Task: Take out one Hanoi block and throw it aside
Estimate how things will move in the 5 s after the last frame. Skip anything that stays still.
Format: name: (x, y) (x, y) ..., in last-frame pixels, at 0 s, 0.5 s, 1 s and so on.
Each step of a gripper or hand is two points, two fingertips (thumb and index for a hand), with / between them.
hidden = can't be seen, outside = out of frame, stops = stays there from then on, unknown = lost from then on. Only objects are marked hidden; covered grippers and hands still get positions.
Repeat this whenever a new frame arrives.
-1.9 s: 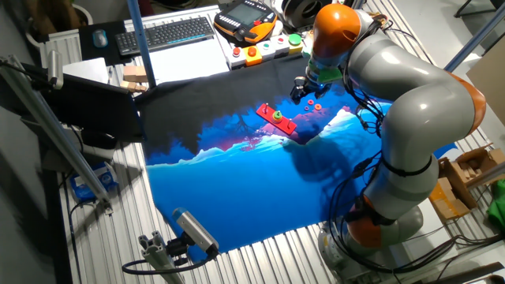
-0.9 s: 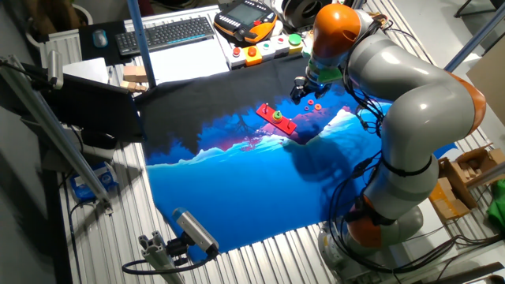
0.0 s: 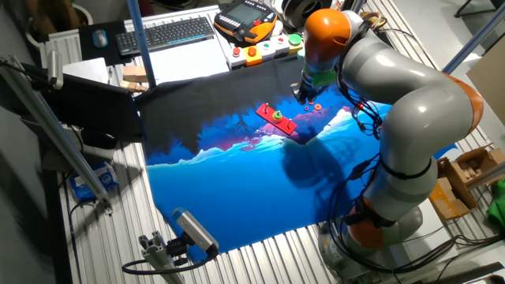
human hand: outside outside outside outside (167, 11)/(162, 14) (169, 11)/(164, 13) (170, 12)/(165, 13) (170, 12)/(165, 13) (176, 9)/(174, 12) (189, 4)/(193, 9) outside
gripper: (301, 102)/(308, 100) (303, 102)/(303, 102) (299, 102)/(299, 102) (294, 105)/(294, 105) (290, 107)/(290, 107) (287, 109)/(287, 109) (285, 111)/(285, 111) stops

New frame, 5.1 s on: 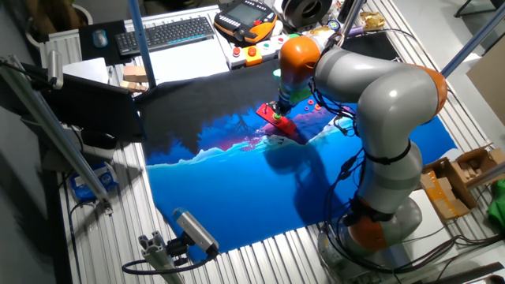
gripper: (282, 112)/(282, 112) (279, 112)/(279, 112) (274, 113)/(283, 109) (271, 114)/(282, 109) stops

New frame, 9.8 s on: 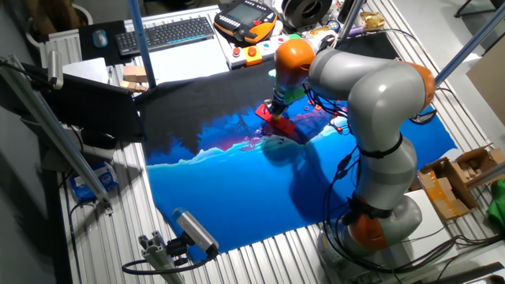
green Hanoi ring: (275, 112) (275, 110) (277, 108) (280, 106) (289, 105) (293, 104) (290, 104) stops
gripper: (273, 112)/(280, 109) (274, 111)/(280, 108) (276, 109)/(283, 106) (280, 107)/(287, 104) (289, 106)/(296, 103) (292, 106)/(298, 103) (287, 105)/(294, 102) (284, 105)/(290, 103) stops

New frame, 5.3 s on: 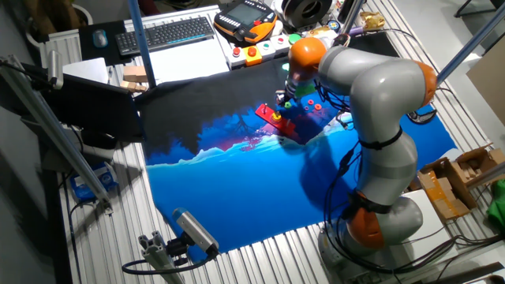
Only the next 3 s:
human hand: outside outside outside outside (173, 8)/(170, 12) (189, 8)/(187, 16) (195, 13)/(194, 22)
gripper: (281, 104)/(293, 100) (284, 104)/(292, 102) (287, 105)/(287, 105) (286, 108)/(286, 108) (286, 109)/(286, 109) stops

